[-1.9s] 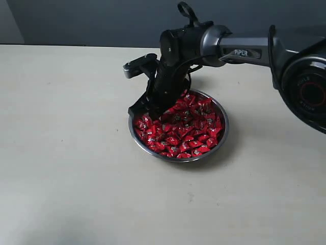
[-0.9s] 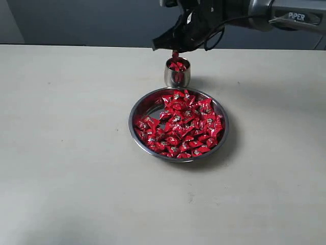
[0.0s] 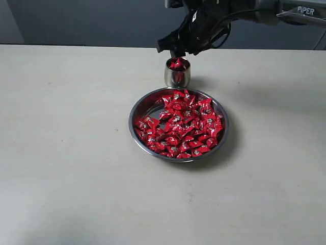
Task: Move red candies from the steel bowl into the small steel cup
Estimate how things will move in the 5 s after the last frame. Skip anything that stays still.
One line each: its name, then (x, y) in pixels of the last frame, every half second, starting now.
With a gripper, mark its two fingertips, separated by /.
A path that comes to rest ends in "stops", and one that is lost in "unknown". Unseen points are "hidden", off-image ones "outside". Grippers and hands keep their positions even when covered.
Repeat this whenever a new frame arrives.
red wrapped candy: (151, 122) (151, 122) (151, 122) (149, 113) (167, 78) (179, 59) stops
robot's right gripper: (168, 58)/(185, 53) (147, 103)/(155, 99) (140, 123)/(155, 116) (144, 120)/(145, 120) (162, 79)/(163, 79) (184, 56)/(184, 56) (179, 59)/(183, 59) (174, 55)/(189, 53) (178, 54)/(194, 52) (210, 80)/(216, 78) (303, 61)/(303, 61)

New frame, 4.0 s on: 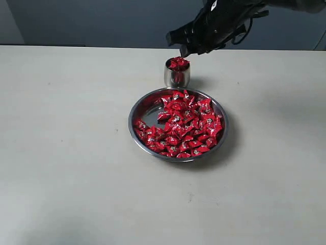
robot's right gripper: (178, 54)/(194, 52) (210, 80)/(216, 78) (303, 61)/(303, 61) outside outside outside outside outside outside stops

